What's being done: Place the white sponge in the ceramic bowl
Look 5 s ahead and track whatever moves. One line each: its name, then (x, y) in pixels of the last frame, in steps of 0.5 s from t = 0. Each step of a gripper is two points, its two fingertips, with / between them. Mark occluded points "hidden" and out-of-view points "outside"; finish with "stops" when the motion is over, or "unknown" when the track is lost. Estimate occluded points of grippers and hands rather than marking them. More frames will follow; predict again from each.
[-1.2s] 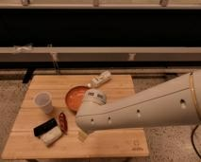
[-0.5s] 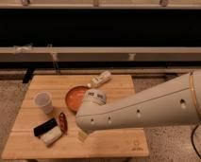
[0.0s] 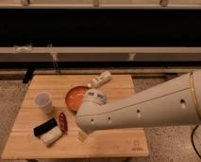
white sponge: (51, 136) (51, 136) (51, 136) (51, 136) hidden (51, 136) (51, 136) (51, 136) (52, 136) (53, 135) (55, 132)
robot's right gripper: (82, 139)/(95, 115) (82, 139)/(95, 115) (82, 139)/(95, 115) (77, 140)/(88, 114) (58, 147)/(63, 120) (49, 151)/(52, 125) (50, 151)/(53, 126) (50, 152)/(53, 127) (51, 146)/(52, 132) (51, 140)/(52, 137) (51, 138)/(52, 135)

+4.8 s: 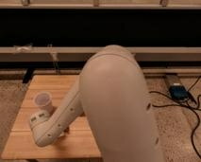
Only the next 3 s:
white sponge: (54, 133) (55, 129) hidden (76, 94) (78, 96) (79, 100) (79, 102)
robot's right gripper: (52, 140)/(52, 136) (52, 133)/(52, 130) (63, 115)/(63, 112) (71, 103)/(73, 96) (72, 107)/(80, 90) (74, 108)/(82, 90) (75, 107)/(82, 87)

